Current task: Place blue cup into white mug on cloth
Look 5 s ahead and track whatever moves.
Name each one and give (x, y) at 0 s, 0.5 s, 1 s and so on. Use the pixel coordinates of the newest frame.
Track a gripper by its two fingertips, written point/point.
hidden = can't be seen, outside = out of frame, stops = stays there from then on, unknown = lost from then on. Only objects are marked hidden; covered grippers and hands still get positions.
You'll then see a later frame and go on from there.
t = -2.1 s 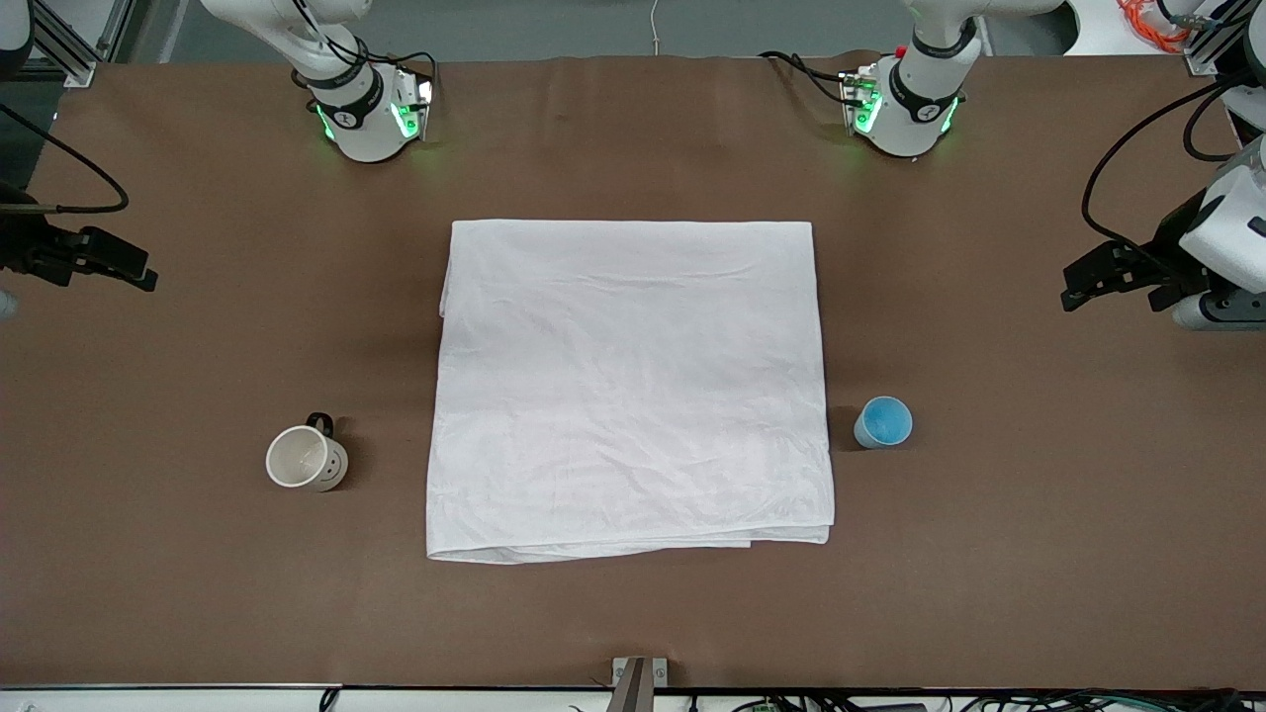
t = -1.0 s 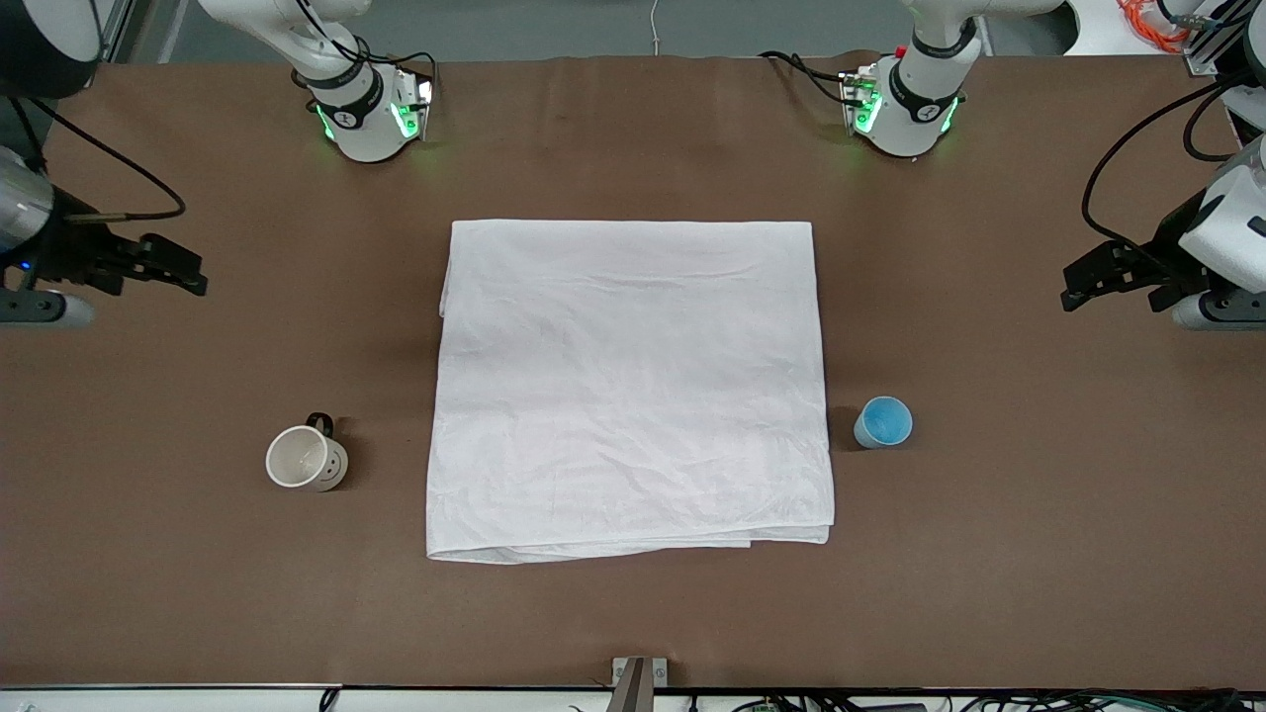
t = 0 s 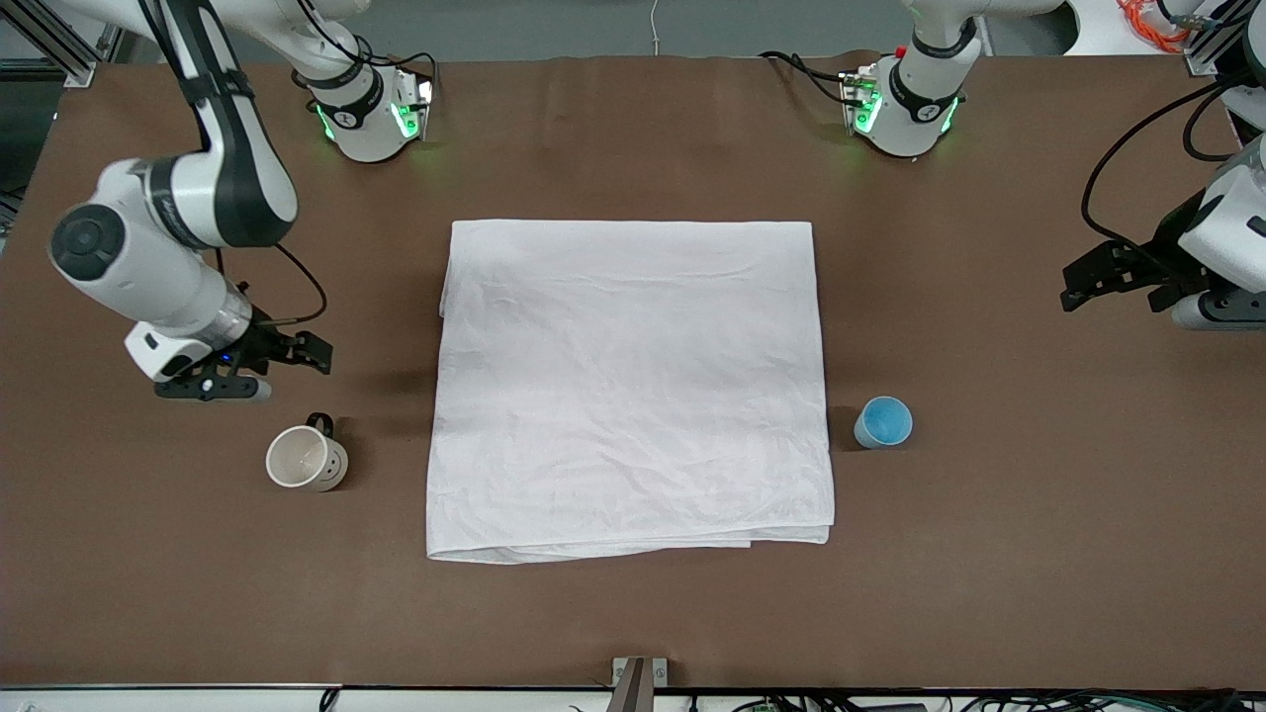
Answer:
white mug: (307, 457) (307, 457) (307, 457) (307, 457) (307, 458) (312, 463) (320, 453) (396, 421) (522, 378) (607, 353) (619, 355)
robot's left gripper: (1067, 305)/(1148, 305) (1065, 306)/(1146, 306) (1055, 313)/(1133, 313) (1029, 331)/(1104, 332) (990, 353)/(1057, 355) (941, 376)/(1003, 381) (906, 403)/(963, 409) (894, 414)/(945, 419) (889, 419)/(935, 424) (891, 418)/(923, 422) (891, 420)/(919, 424)
robot's right gripper: (264, 368)/(323, 367) (285, 386)/(338, 384) (293, 415)/(344, 413) (286, 428)/(339, 426) (289, 430)/(338, 429) (310, 433)/(322, 432) (317, 428)/(328, 427) (370, 391)/(381, 391) (529, 332)/(540, 333) (616, 322)/(627, 322) (634, 329)/(645, 330)

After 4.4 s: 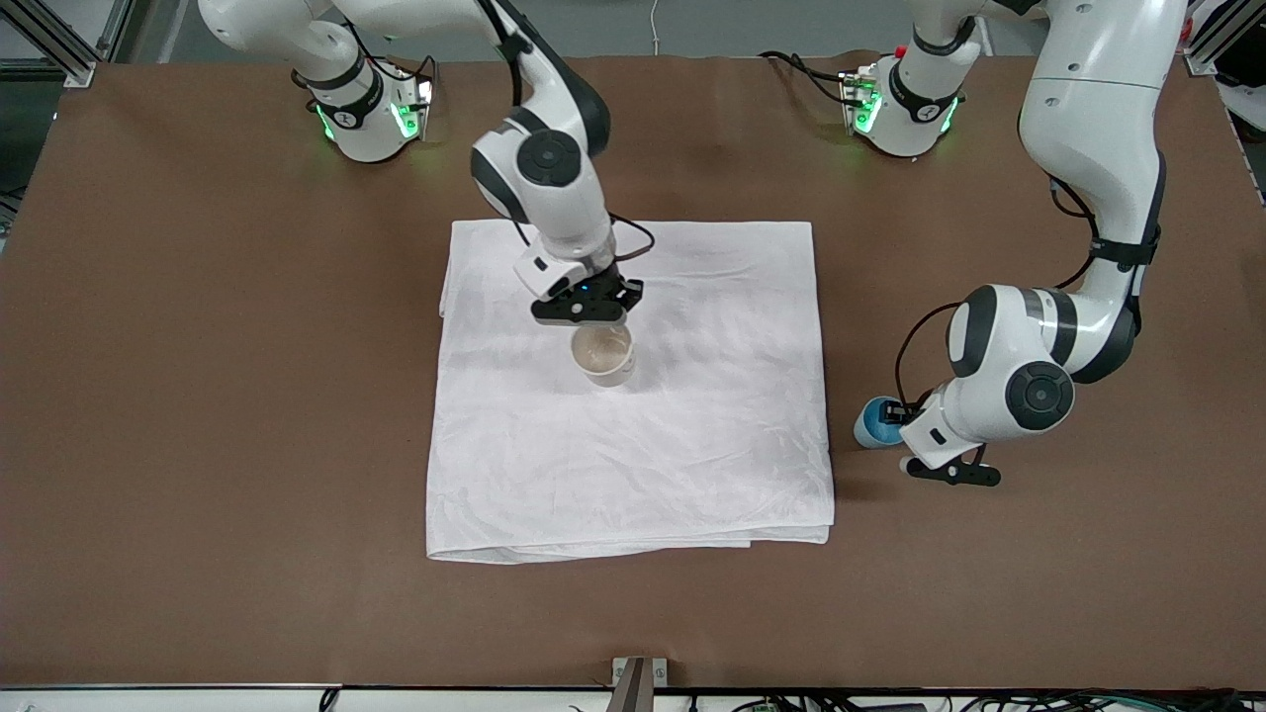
white mug: (603, 352) (615, 354) (627, 357) stops
blue cup: (882, 421) (882, 421) (882, 421) (882, 421) (882, 417) (841, 398) (756, 368) hidden (631, 345) stops
robot's left gripper: (890, 418)/(927, 422) (891, 420)/(919, 424) (892, 420)/(917, 424) (898, 421)/(907, 422) (904, 426)/(906, 426) (875, 405)/(877, 405) (724, 351)/(726, 352) (666, 328)/(668, 330) (658, 340)/(660, 341) (652, 350)/(654, 351) (655, 360)/(657, 361)
robot's right gripper: (602, 318)/(613, 318) (632, 329)/(642, 330) (626, 325)/(656, 326) (612, 314)/(663, 316) (597, 273)/(655, 277) (446, 298)/(512, 304) (211, 300)/(285, 294) (90, 293)/(166, 280) (91, 298)/(169, 283) (79, 295)/(158, 287) (80, 295)/(159, 287)

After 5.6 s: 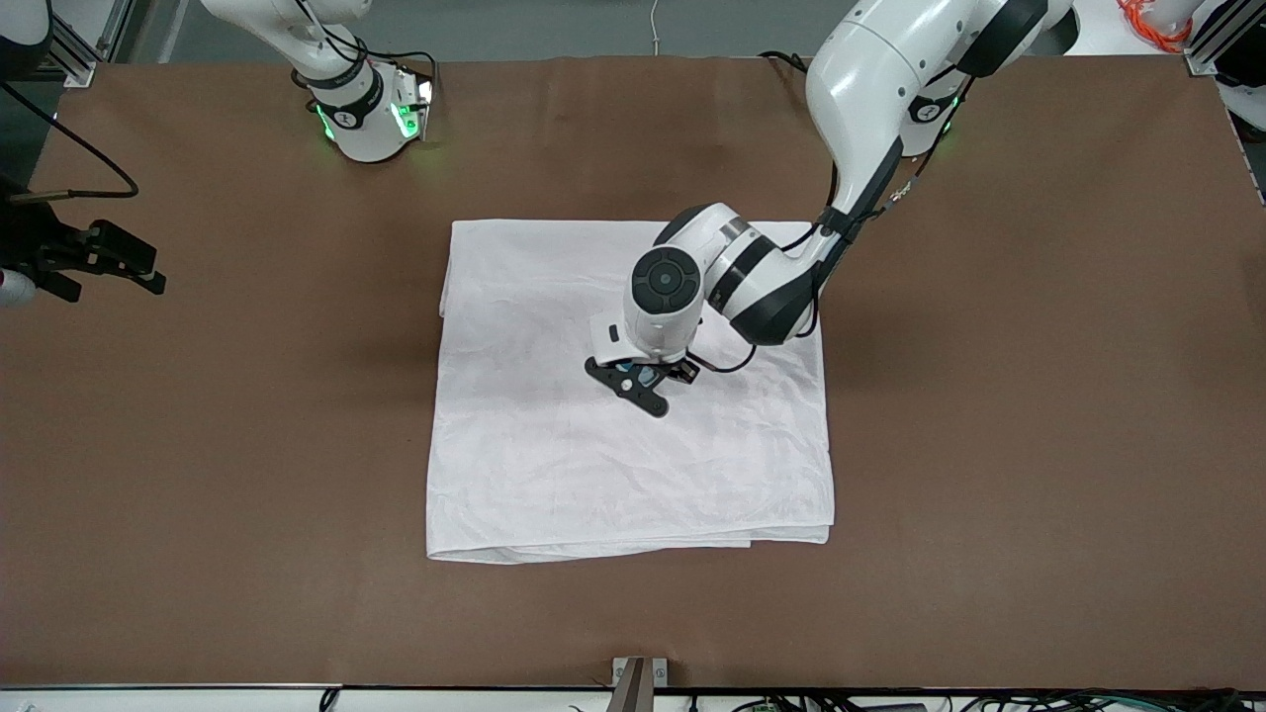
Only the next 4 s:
robot's left gripper: (655, 367)/(657, 368) (644, 364)/(663, 376) (655, 340)/(679, 354) (773, 374)/(819, 389) (906, 410)/(982, 417) (1041, 383)/(1127, 381) (1117, 338)/(1207, 336) (1091, 303)/(1174, 300) (1084, 290)/(1166, 285)
robot's right gripper: (81, 294)/(160, 287) (79, 294)/(158, 288) (80, 294)/(159, 288) (74, 294)/(155, 287) (71, 295)/(153, 288) (64, 292)/(146, 286) (59, 271)/(141, 265) stops

